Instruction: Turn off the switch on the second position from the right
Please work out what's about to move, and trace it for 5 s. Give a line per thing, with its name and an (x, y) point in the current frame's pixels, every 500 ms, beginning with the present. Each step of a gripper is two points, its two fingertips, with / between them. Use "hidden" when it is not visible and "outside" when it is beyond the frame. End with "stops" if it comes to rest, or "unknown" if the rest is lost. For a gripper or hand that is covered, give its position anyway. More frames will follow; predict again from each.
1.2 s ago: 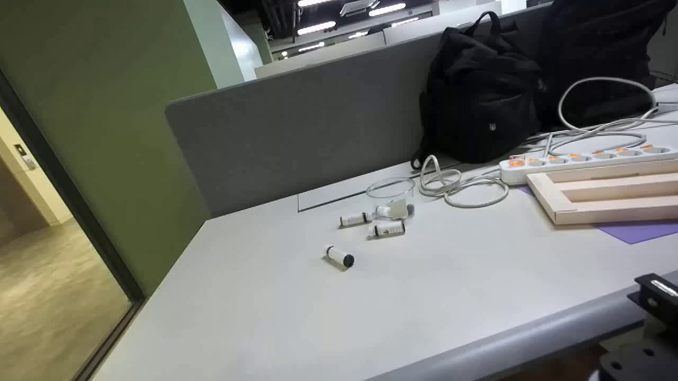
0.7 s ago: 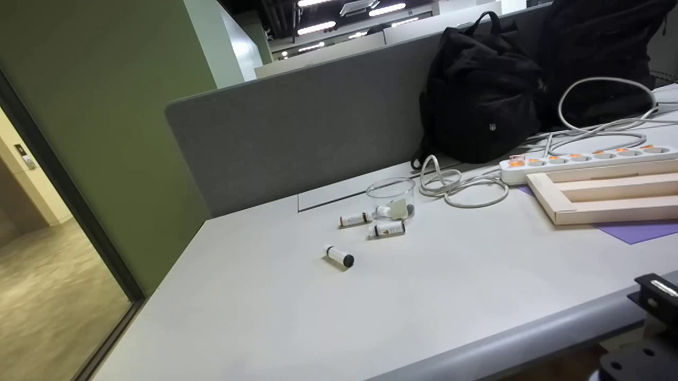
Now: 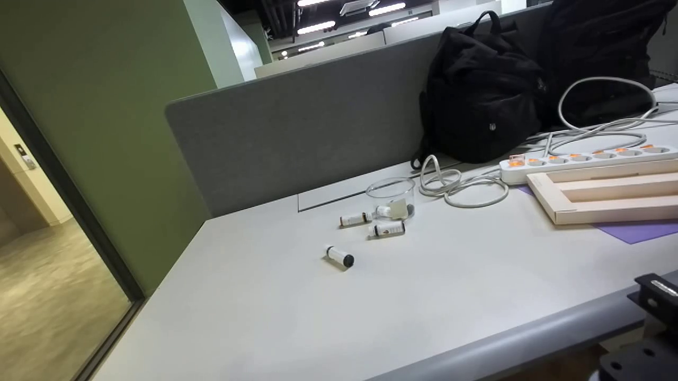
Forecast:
black robot gripper: outside outside (627, 16)/(615, 6) (629, 47)/(616, 38) (631, 90)/(620, 83) (635, 109)/(630, 107) (649, 132)/(645, 131) (637, 141)/(634, 140) (623, 146)/(620, 145) (621, 149)/(618, 148) (619, 151)/(617, 150)

